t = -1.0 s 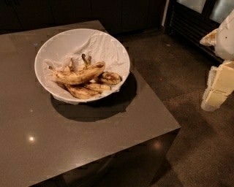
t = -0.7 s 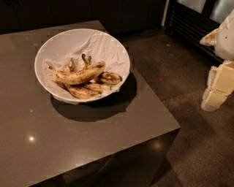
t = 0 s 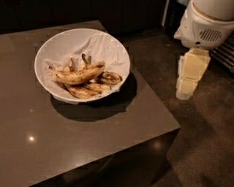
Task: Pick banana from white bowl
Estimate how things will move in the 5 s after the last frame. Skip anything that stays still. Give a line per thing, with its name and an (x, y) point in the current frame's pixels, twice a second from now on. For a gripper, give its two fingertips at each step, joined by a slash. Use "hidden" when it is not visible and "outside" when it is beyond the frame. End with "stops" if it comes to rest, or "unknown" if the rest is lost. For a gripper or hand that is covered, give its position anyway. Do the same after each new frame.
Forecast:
robot gripper: (183, 98)/(175, 37) (174, 94)/(166, 33) (159, 83)/(149, 24) (142, 72)/(132, 16) (132, 68)/(123, 14) (123, 66)/(114, 14) (120, 68)/(109, 17) (115, 66)/(104, 23) (111, 69)/(99, 31) (108, 75)/(97, 42) (104, 78)/(94, 51)

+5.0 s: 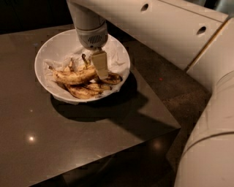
spotted ripe banana: (79, 75) (79, 75) (79, 75) (79, 75) (79, 75) (79, 75) (79, 75) (87, 71) (92, 68) (95, 68) (98, 73)
robot gripper: (104, 78)/(94, 51) (101, 78)/(90, 54) (98, 78)/(87, 57) (95, 79)/(85, 60) (94, 81)/(86, 63) (94, 82)/(87, 66) (94, 80)/(89, 68) (99, 78)/(95, 64) (102, 77)/(99, 60) (106, 80)/(103, 59) (109, 87)/(107, 64)

